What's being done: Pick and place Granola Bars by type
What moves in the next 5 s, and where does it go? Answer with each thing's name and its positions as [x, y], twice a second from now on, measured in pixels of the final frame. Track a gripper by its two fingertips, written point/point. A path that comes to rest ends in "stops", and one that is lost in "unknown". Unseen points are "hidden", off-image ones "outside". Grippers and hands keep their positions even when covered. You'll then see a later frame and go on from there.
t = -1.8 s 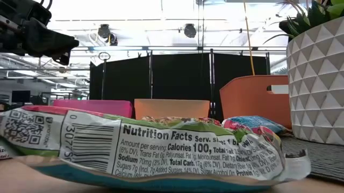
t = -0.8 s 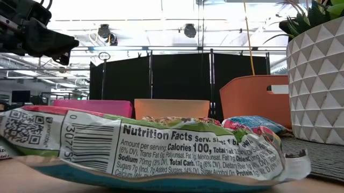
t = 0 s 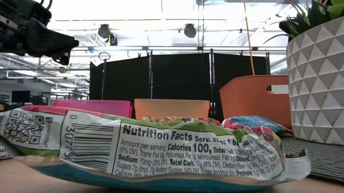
robot's right gripper: [282, 50]/[282, 50] [282, 50]/[282, 50] [282, 50]/[282, 50] [282, 50]/[282, 50] [282, 50]/[282, 50] [282, 50]/[282, 50] [282, 49]/[282, 49] [285, 24]/[285, 24] [274, 32]/[274, 32] [224, 34]/[224, 34] [188, 89]/[188, 89]

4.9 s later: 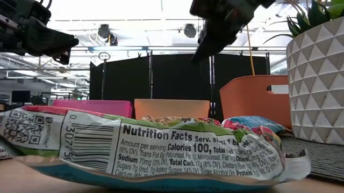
granola bar with pink wrapper end: [182, 123] [182, 123] [182, 123] [181, 123] [178, 101] [200, 40] [240, 68] hidden [252, 70] [259, 50] [253, 38]
robot's right gripper: [188, 78]/[188, 78] [196, 129]/[194, 128] [205, 138]/[199, 137] [201, 143]/[198, 142] [197, 116]/[197, 116] [218, 56]/[218, 56] [255, 79]/[255, 79] [255, 98]/[255, 98] [266, 76]/[266, 76] [276, 63]/[276, 63] [271, 41]/[271, 41]

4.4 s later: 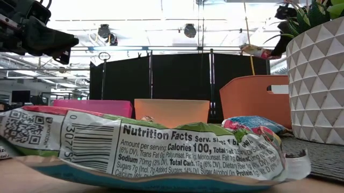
granola bar with pink wrapper end: [260, 53] [254, 40] [249, 28] hidden hidden hidden hidden hidden hidden hidden hidden
robot's right gripper: [274, 64]/[274, 64] [276, 42]/[276, 42] [256, 47]/[256, 47] [261, 72]/[261, 72] [258, 99]/[258, 99] [254, 104]/[254, 104] [232, 80]/[233, 82] [209, 39]/[208, 41] [203, 80]/[199, 82] [232, 123]/[231, 123] [220, 131]/[220, 131]

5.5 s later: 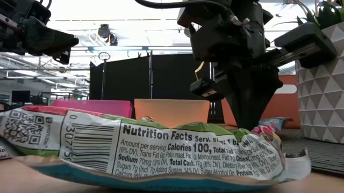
pink and light blue granola bar: [259, 136] [257, 135] [257, 135] [257, 135] [257, 135] [254, 135] stops
blue snack packet: [268, 125] [268, 127] [268, 127] [268, 127] [267, 127] [263, 127] [259, 127] [259, 126] [261, 126] stops
plant in white patterned pot: [325, 76] [324, 76] [324, 76] [324, 75] [323, 75] [321, 75] [317, 75] [317, 75] [317, 75] stops
robot's right gripper: [234, 161]/[234, 161] [206, 132]/[206, 132] [243, 127]/[243, 127] [257, 147]/[257, 147] [247, 148]/[247, 148] [231, 129]/[231, 129] [236, 110]/[236, 110] [196, 97]/[196, 97] [217, 155]/[217, 155] [217, 144]/[217, 144] [225, 130]/[222, 128]

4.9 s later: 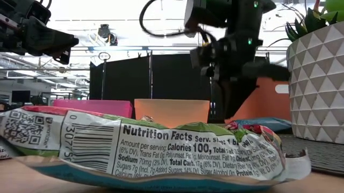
pink and light blue granola bar: [253, 134] [253, 134] [253, 134] [253, 134] [253, 134] [249, 116] [239, 70] [235, 49] [242, 32] [252, 21] [262, 19]
robot's right gripper: [225, 135]/[223, 134] [231, 133]/[223, 129] [235, 138]/[227, 135] [238, 144]/[231, 142] [233, 142]/[233, 142] [221, 127]/[221, 127] [211, 66]/[211, 66] [213, 38]/[213, 38] [232, 17]/[232, 17] [247, 13]/[247, 13] [262, 8]/[262, 8]

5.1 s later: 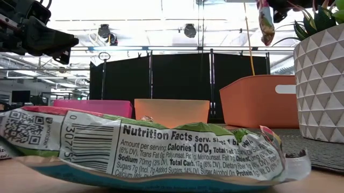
pink and light blue granola bar: [265, 18] [263, 29] [252, 36] [251, 49] [261, 59] [257, 71] [255, 75] [253, 80] [251, 83] stops
robot's right gripper: [264, 10]/[264, 10] [264, 22]/[264, 22] [257, 28]/[257, 28] [257, 39]/[257, 39] [267, 50]/[267, 50] [256, 61]/[256, 61] [249, 70]/[249, 70] [250, 72]/[250, 72] stops

